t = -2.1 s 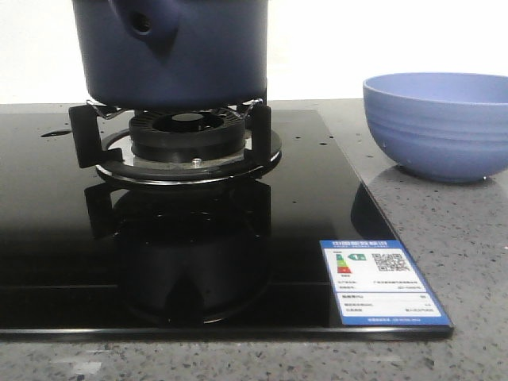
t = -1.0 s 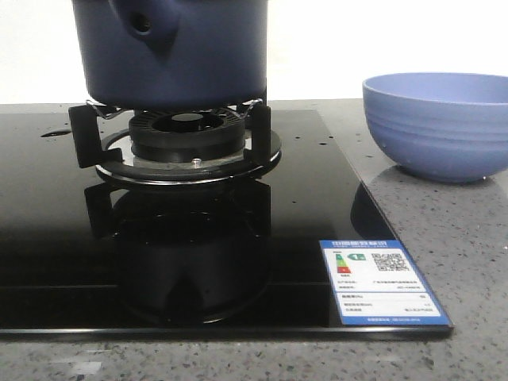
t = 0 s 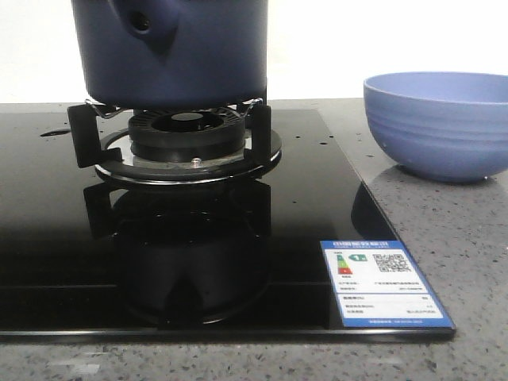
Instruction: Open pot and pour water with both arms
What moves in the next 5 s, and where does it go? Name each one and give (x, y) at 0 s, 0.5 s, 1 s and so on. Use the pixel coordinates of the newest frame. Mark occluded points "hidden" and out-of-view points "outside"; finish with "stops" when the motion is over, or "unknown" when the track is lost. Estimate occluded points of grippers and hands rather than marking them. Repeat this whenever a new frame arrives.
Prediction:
light blue bowl: (446, 125) (446, 125) (446, 125) (446, 125) (446, 125) (446, 125) (446, 125) (446, 125) (449, 127) (455, 129) (459, 130)

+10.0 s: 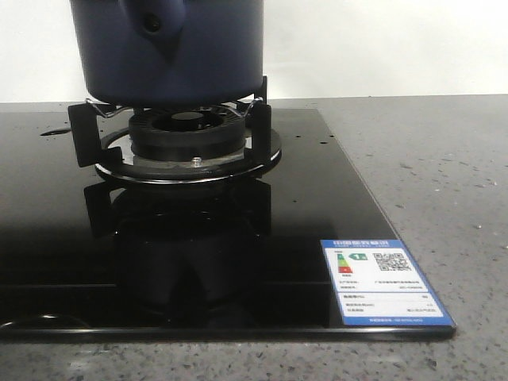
light blue bowl: hidden (437, 8) (447, 87) (449, 111) (447, 116) stops

